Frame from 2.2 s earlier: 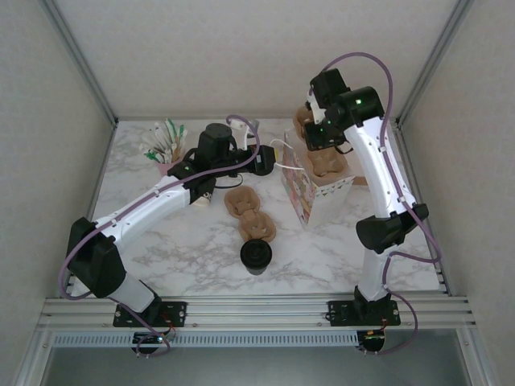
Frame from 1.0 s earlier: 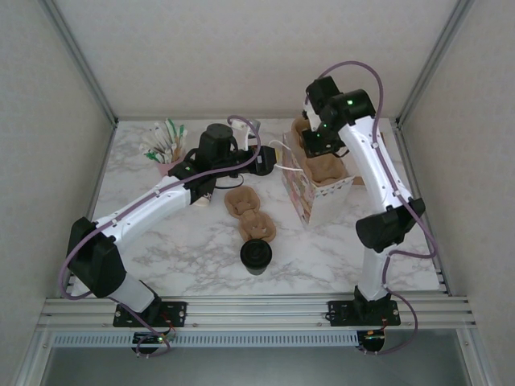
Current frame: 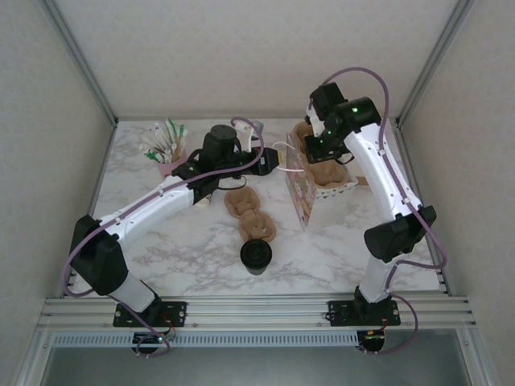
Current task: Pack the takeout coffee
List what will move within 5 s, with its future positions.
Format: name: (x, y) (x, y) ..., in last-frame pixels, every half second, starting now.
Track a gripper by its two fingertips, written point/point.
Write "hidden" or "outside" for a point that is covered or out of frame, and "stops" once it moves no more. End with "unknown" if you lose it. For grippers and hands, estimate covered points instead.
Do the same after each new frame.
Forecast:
patterned paper bag: (320, 179) (319, 177) (319, 177) (320, 178) (321, 180) (322, 181) (323, 184) (323, 187) (326, 193) stops
brown pulp cup carrier: (320, 155) (320, 151) (321, 153) (321, 160) (322, 160) (323, 166) (322, 172) (322, 179) (323, 190) (323, 199) hidden
robot's left gripper: (277, 157)/(281, 157) (280, 156)/(283, 156) (280, 156)/(283, 156) (280, 156)/(283, 156) (280, 156)/(283, 156) (280, 157)/(283, 156) (280, 157)/(283, 156) (288, 164)/(291, 164) (283, 167)/(289, 167) stops
robot's right gripper: (314, 158)/(322, 156) (315, 152)/(324, 150) (316, 153)/(324, 151) (315, 163)/(323, 162) (315, 162)/(323, 161) (317, 172)/(325, 170) (316, 178)/(324, 177) (315, 187)/(323, 186) (318, 202)/(326, 201) (316, 208)/(323, 207) (315, 217)/(323, 216)

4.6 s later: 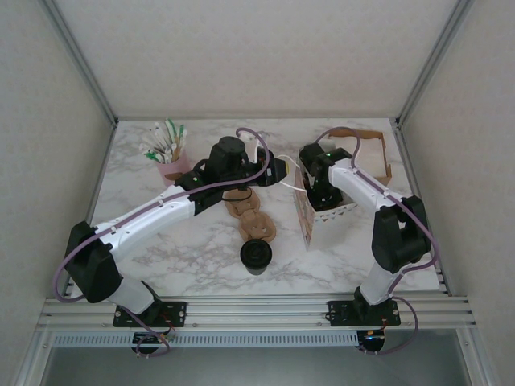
robot's left gripper: (280, 167)/(288, 167) (279, 167)/(288, 167) (276, 166)/(290, 165) (276, 165)/(290, 164) (275, 165)/(289, 164) (273, 161)/(293, 161) (268, 155)/(292, 156) (249, 149)/(275, 149) (202, 161)/(228, 154) (185, 184)/(209, 174) (188, 186)/(211, 179)
robot's right gripper: (315, 210)/(323, 208) (315, 217)/(322, 215) (313, 215)/(321, 214) (314, 214)/(328, 211) (315, 205)/(334, 202) (316, 193)/(342, 190) (318, 177)/(349, 175) (305, 169)/(336, 164) (251, 179)/(277, 162) (211, 167)/(230, 158) (220, 170)/(240, 164)

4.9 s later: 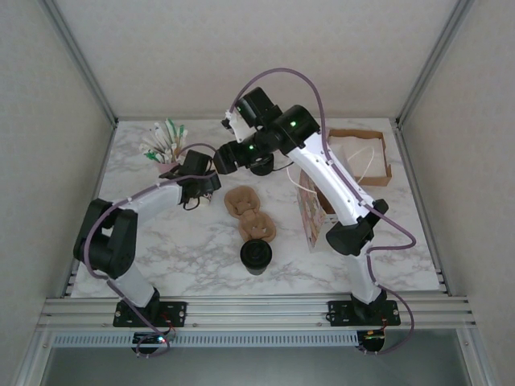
stack of paper cups: (204, 187) (207, 185) (209, 183) (212, 182) (215, 180) (214, 178) (208, 176) (204, 175) (209, 177) (213, 179) (215, 179)
robot's left gripper: (188, 188)/(211, 180) (193, 183)/(216, 177) (197, 181)/(218, 175) (202, 182)/(223, 176) (205, 182)/(227, 176) (209, 184)/(226, 180) (199, 181)/(217, 177) (198, 183)/(217, 181) (197, 181)/(219, 183) (203, 184)/(225, 188) (204, 185)/(226, 190)
robot's right gripper: (220, 168)/(240, 162) (222, 171)/(242, 166) (224, 174)/(244, 169) (224, 176)/(244, 171) (226, 179)/(246, 175) (229, 176)/(249, 172) (234, 155)/(255, 155) (229, 145)/(247, 149) (223, 147)/(240, 153) (223, 154)/(237, 158) (223, 168)/(235, 170)

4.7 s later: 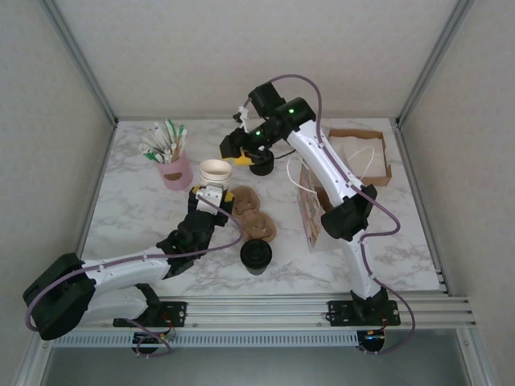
stack of paper cups: (215, 179) (215, 178) (215, 177) (215, 176) (216, 180) (214, 189) (210, 194) (206, 199) (208, 198) stops
robot's left gripper: (204, 186)/(226, 191) (204, 185)/(226, 190) (200, 180)/(232, 187) (193, 181)/(224, 186) (182, 181)/(211, 179) (166, 157)/(194, 150) (169, 157)/(197, 150) (169, 157)/(196, 150) (171, 157)/(198, 151) (166, 153)/(193, 146) (168, 149)/(196, 143)
robot's right gripper: (223, 159)/(236, 163) (224, 171)/(232, 172) (227, 171)/(229, 171) (229, 170)/(231, 170) (231, 171)/(233, 171) (222, 179)/(225, 179) (211, 188)/(216, 186) (205, 190)/(214, 188) (204, 186)/(220, 182) (205, 168)/(228, 161) (227, 171)/(258, 161)

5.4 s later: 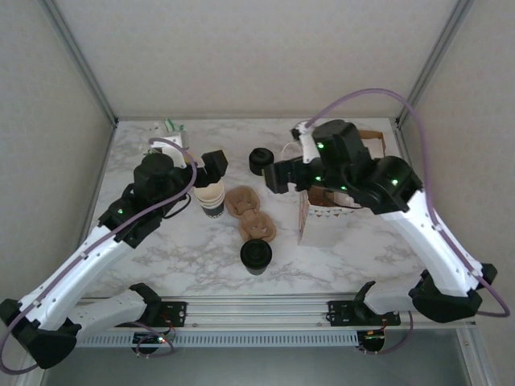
robot's left gripper: (192, 155)/(220, 151) (219, 159)/(241, 158) (228, 156)/(249, 155) (226, 155)/(247, 154) (223, 153)/(244, 152) (222, 153)/(245, 151) (199, 152)/(225, 150) (187, 172)/(212, 166) (181, 185)/(202, 175) stops
robot's right gripper: (269, 172)/(301, 162) (331, 148)/(364, 155) (351, 148)/(376, 165) (343, 131)/(359, 151) (328, 129)/(339, 149) (328, 124)/(342, 144) (342, 122)/(367, 139) (277, 174)/(305, 167) (252, 246)/(274, 225) (248, 259)/(270, 239) (245, 262)/(266, 243)

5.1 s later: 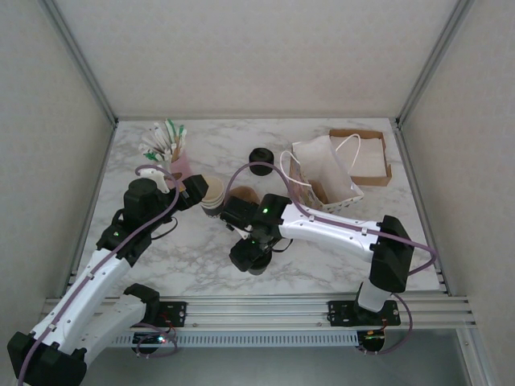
black lidded coffee cup: (256, 257) (256, 257) (256, 257) (257, 257) (257, 249) (257, 225) (277, 183) (316, 152) (328, 153) (328, 168) (327, 176)
robot's left gripper: (182, 188)/(203, 178) (182, 188)/(203, 179) (182, 188)/(203, 179) (182, 188)/(203, 178) (182, 186)/(203, 177) (185, 173)/(206, 165) (188, 170)/(209, 162) (190, 165)/(211, 157) (212, 133)/(236, 130) (238, 123)/(263, 124) (252, 126)/(277, 131)
robot's right gripper: (243, 262)/(264, 243) (247, 261)/(266, 243) (246, 260)/(266, 243) (248, 260)/(265, 244) (250, 252)/(268, 237) (254, 229)/(275, 213) (279, 186)/(304, 173) (319, 158)/(347, 152) (324, 154)/(349, 153) (321, 167)/(345, 166) (320, 178)/(343, 176)

